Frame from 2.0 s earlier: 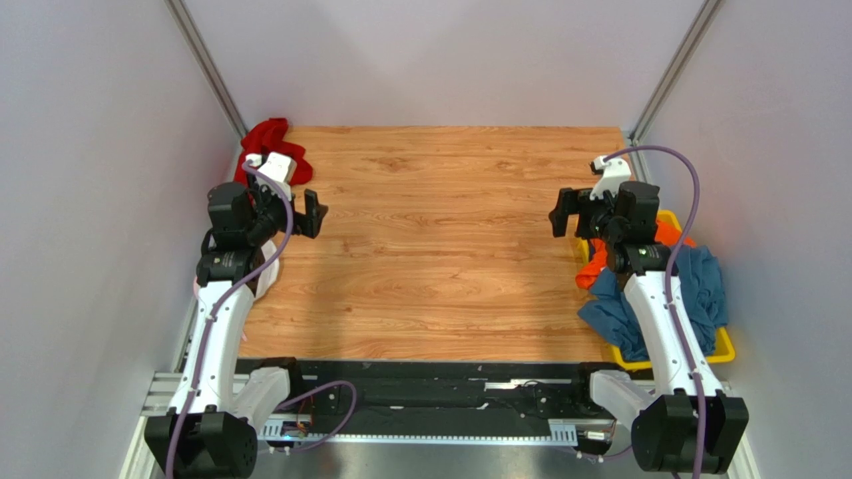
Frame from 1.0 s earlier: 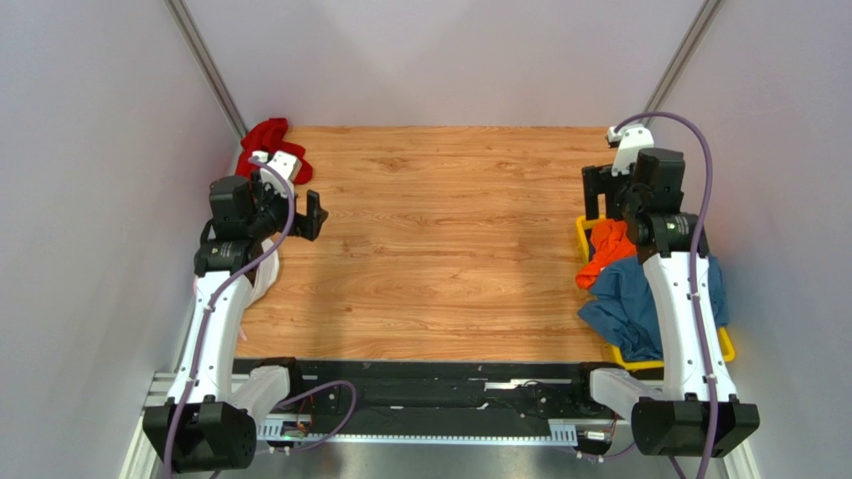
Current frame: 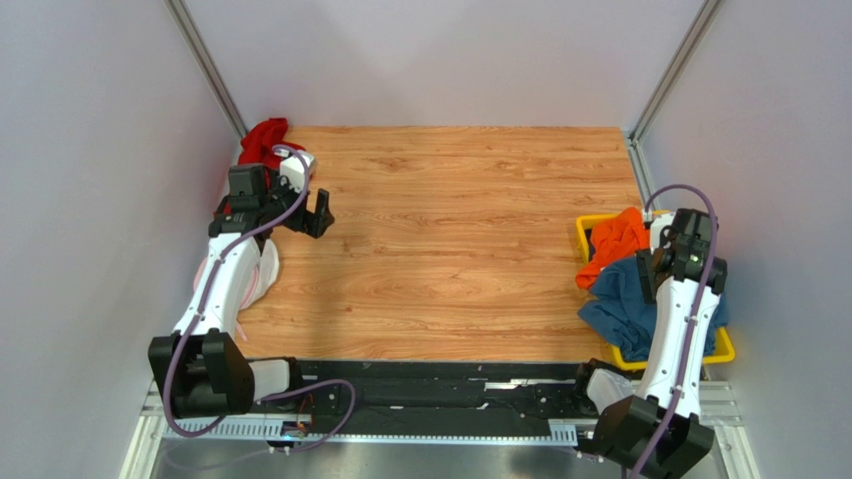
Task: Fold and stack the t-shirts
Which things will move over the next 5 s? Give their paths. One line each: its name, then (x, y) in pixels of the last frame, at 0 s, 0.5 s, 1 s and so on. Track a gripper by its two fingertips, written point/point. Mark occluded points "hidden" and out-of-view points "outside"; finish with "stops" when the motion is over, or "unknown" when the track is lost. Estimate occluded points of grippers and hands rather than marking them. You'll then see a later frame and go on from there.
blue t-shirt: (655, 301) (655, 300) (653, 297) (653, 282) (627, 217) (474, 182) (465, 222) (450, 215) stops
robot's left gripper: (305, 205)/(334, 220) (302, 208)/(331, 222) (302, 216)/(331, 230) (302, 214)/(330, 229) (301, 199)/(331, 212) (299, 195)/(330, 208) (301, 197)/(331, 210) (306, 201)/(335, 213) (327, 208)/(352, 222) (332, 208)/(357, 221) (332, 203)/(357, 216)
robot's right gripper: (658, 299)/(687, 296) (664, 299)/(690, 300) (670, 297)/(691, 298) (688, 269)/(688, 269) (638, 121)/(638, 121) (506, 155)/(506, 155) (467, 143)/(468, 143) (482, 172)/(482, 172) (471, 218)/(499, 195) (446, 262)/(467, 231) (436, 278)/(450, 256)

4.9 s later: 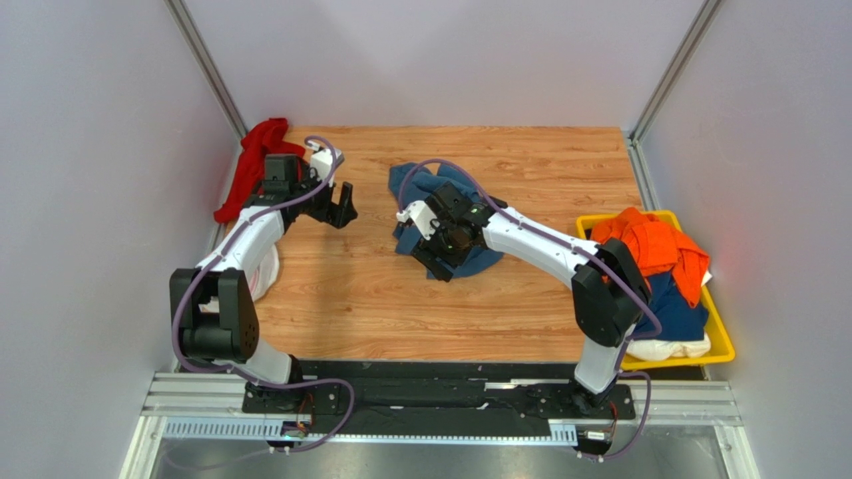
blue t-shirt: (449, 221) (449, 221) (449, 221) (449, 221) (449, 221) (451, 221) (451, 221) (451, 221) (452, 222) (443, 209) (452, 184)
robot's left gripper: (332, 202)/(357, 215) (331, 203)/(356, 215) (333, 206)/(357, 218) (338, 207)/(362, 218) (348, 211)/(371, 222) (371, 206)/(390, 217) (387, 222)/(401, 232) (390, 228)/(401, 235) (401, 234)/(401, 234) (366, 188)/(366, 188) (341, 138)/(341, 138)
robot's right gripper: (438, 278)/(453, 255) (428, 277)/(440, 258) (425, 282)/(436, 265) (429, 285)/(436, 274) (434, 275)/(435, 275) (453, 278)/(454, 278) (455, 276)/(456, 276) (460, 280)/(460, 280) (463, 279)/(463, 279) (524, 206)/(524, 206) (591, 143)/(591, 142)

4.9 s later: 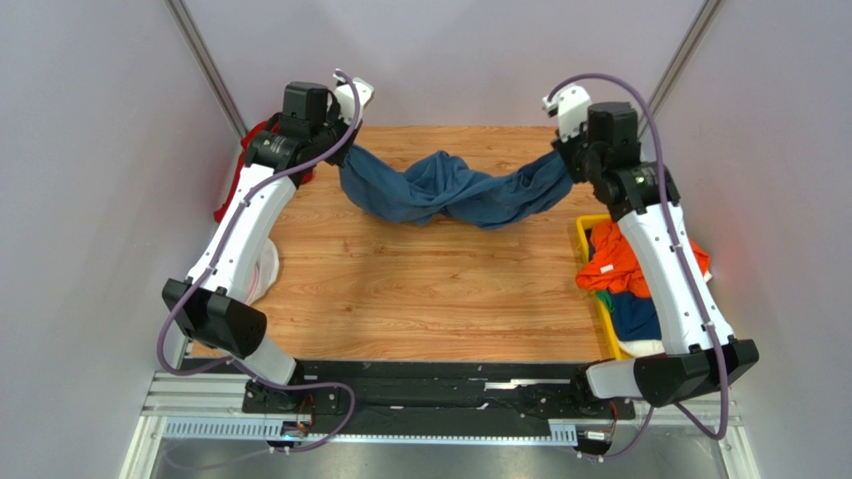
blue t-shirt: (453, 190) (446, 141) (456, 142) (438, 222) (441, 154) (467, 115) (434, 214) (447, 237) (457, 250) stops
robot's left gripper: (346, 145)/(346, 145) (293, 74)/(293, 74) (241, 76)/(241, 76) (167, 84)/(167, 84) (288, 50)/(288, 50) (196, 61)/(196, 61) (221, 90)/(221, 90) (323, 144)/(323, 144) (345, 162)/(346, 162) (341, 144)/(356, 156) (355, 175)/(366, 186)
robot's right gripper: (577, 156)/(578, 156) (636, 71)/(637, 71) (706, 81)/(707, 81) (747, 76)/(748, 76) (653, 41)/(653, 41) (740, 70)/(741, 70) (719, 115)/(720, 115) (604, 144)/(604, 144) (581, 157)/(582, 157) stops

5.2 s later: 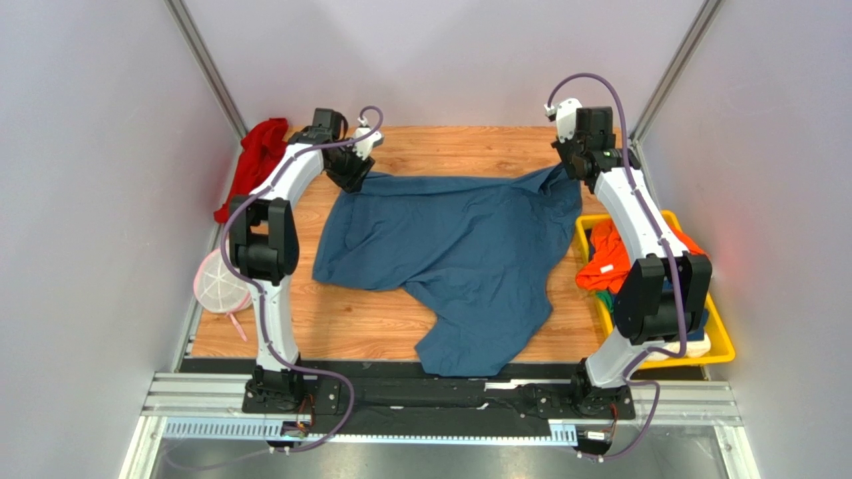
blue t-shirt: (457, 253) (457, 253) (457, 253) (457, 253) (458, 252) (459, 251) (460, 251) (459, 242) (456, 199) (453, 143) (439, 147)
robot's left gripper: (350, 180)/(361, 190) (349, 189)/(358, 198) (349, 180)/(358, 189) (352, 186)/(360, 194) (355, 186)/(362, 195) (362, 185)/(367, 191) (368, 190)/(368, 190) (354, 167)/(354, 167) (317, 110)/(317, 110) (218, 47)/(218, 47) (230, 53)/(230, 53)
robot's right gripper: (579, 165)/(579, 165) (579, 166)/(579, 166) (579, 167)/(580, 167) (581, 167)/(581, 167) (586, 166)/(586, 166) (588, 163)/(588, 162) (590, 159)/(590, 159) (598, 155)/(599, 155) (641, 118)/(642, 118) (731, 62)/(732, 62) (718, 57)/(719, 57)

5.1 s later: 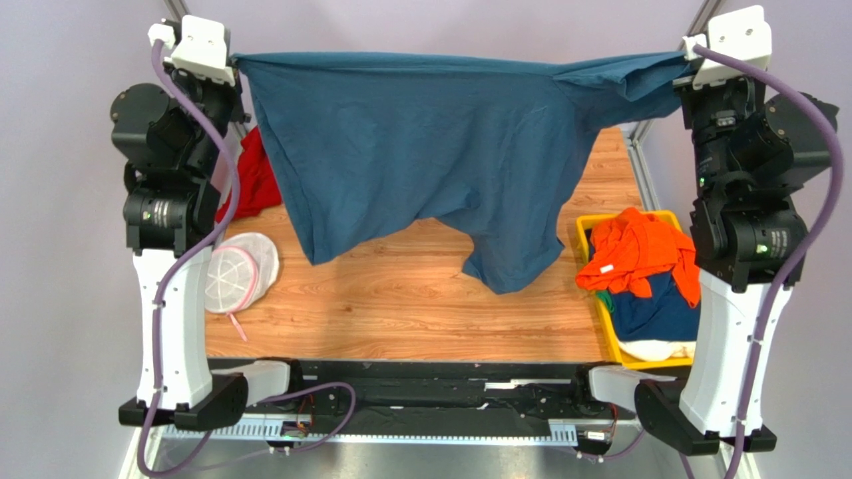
blue t-shirt: (435, 148) (449, 229) (434, 202) (446, 147) (456, 148) (450, 156) (454, 119) (462, 143) (452, 237) (446, 246) (443, 261)
robot's left gripper: (231, 57)/(231, 57) (194, 177)/(194, 177) (276, 65)/(276, 65) (257, 68)/(257, 68) (270, 126)/(270, 126) (273, 38)/(273, 38) (281, 49)/(281, 49) (266, 125)/(266, 125) (303, 241)/(303, 241) (298, 278)/(298, 278) (293, 319)/(293, 319)
robot's right gripper: (721, 60)/(722, 60) (715, 185)/(716, 185) (629, 76)/(630, 76) (672, 54)/(673, 53) (674, 133)/(675, 133) (668, 43)/(669, 43) (668, 27)/(669, 27) (678, 146)/(678, 146) (597, 268)/(597, 268) (588, 301)/(588, 301) (582, 320)/(587, 314)

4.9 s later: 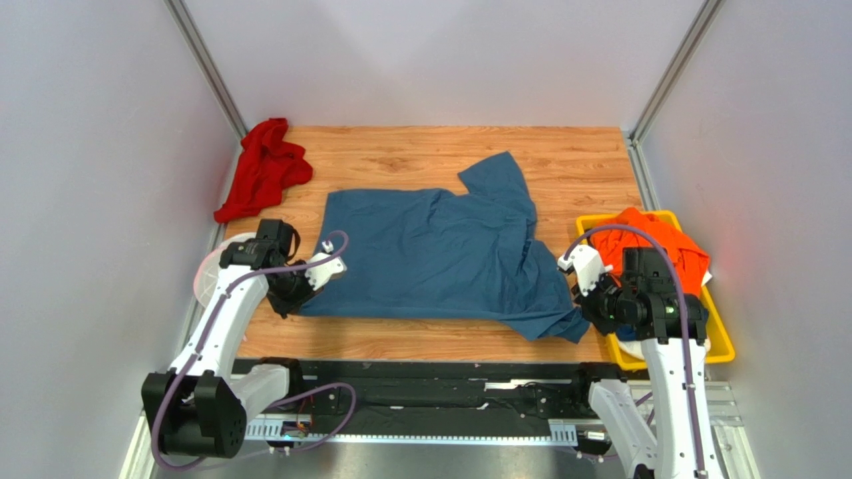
robot's left gripper: (295, 313)/(295, 313) (291, 317)/(295, 323) (314, 207)/(323, 216) (329, 194)/(337, 199) (332, 199)/(339, 204) (330, 200)/(337, 205) (331, 200)/(337, 205) (351, 176)/(355, 181) (352, 194)/(355, 198) (345, 191)/(347, 194) (342, 184)/(344, 187)
robot's right gripper: (585, 316)/(585, 315) (574, 329)/(595, 305) (558, 233)/(585, 218) (528, 183)/(546, 176) (514, 184)/(531, 177) (508, 190)/(524, 184) (516, 184)/(519, 183) (519, 183)/(519, 183) (521, 184)/(521, 184) (527, 174)/(527, 174) (524, 159)/(524, 159)

